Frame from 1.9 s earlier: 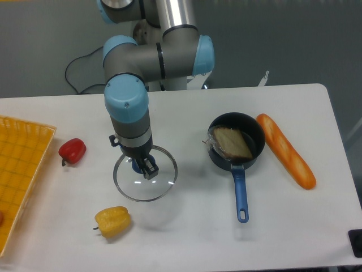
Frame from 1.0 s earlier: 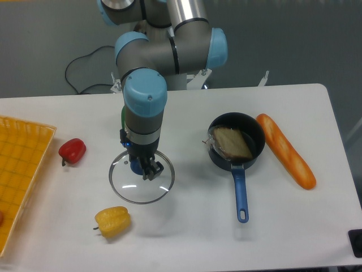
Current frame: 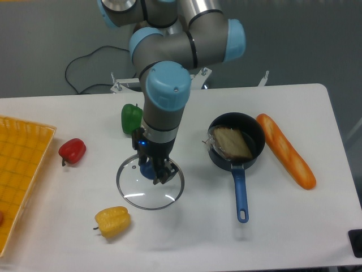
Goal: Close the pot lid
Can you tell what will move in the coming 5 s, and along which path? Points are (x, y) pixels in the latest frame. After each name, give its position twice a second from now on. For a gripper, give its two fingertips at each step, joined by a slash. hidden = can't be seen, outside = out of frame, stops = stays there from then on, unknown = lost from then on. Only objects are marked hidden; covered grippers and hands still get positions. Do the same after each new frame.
glass pot lid with blue knob: (150, 181) (155, 181) (161, 178) (165, 174) (168, 168) (170, 161) (176, 156) (184, 150) (194, 144) (205, 139) (213, 137)
gripper: (155, 179)/(146, 167) (160, 179)/(150, 168) (166, 176)/(157, 164) (172, 174)/(162, 163) (176, 166)/(167, 155) (174, 159)/(165, 147) (183, 154)/(175, 141) (193, 150)/(185, 137) (201, 144)/(193, 131) (215, 137)/(208, 125) (222, 136)/(215, 124)

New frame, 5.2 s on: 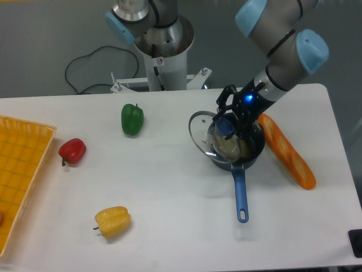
glass pot lid with blue knob: (215, 137) (219, 137) (222, 137) (226, 135) (228, 134) (228, 134) (228, 134) (228, 134) (228, 135) stops
gripper: (224, 135)/(216, 123) (227, 136)/(220, 125) (232, 136)/(226, 124) (235, 134)/(228, 123) (236, 132)/(230, 120) (236, 133)/(230, 121) (236, 134)/(230, 121) (236, 135)/(229, 122) (236, 134)/(229, 121) (236, 135)/(229, 121) (245, 140)/(231, 115)

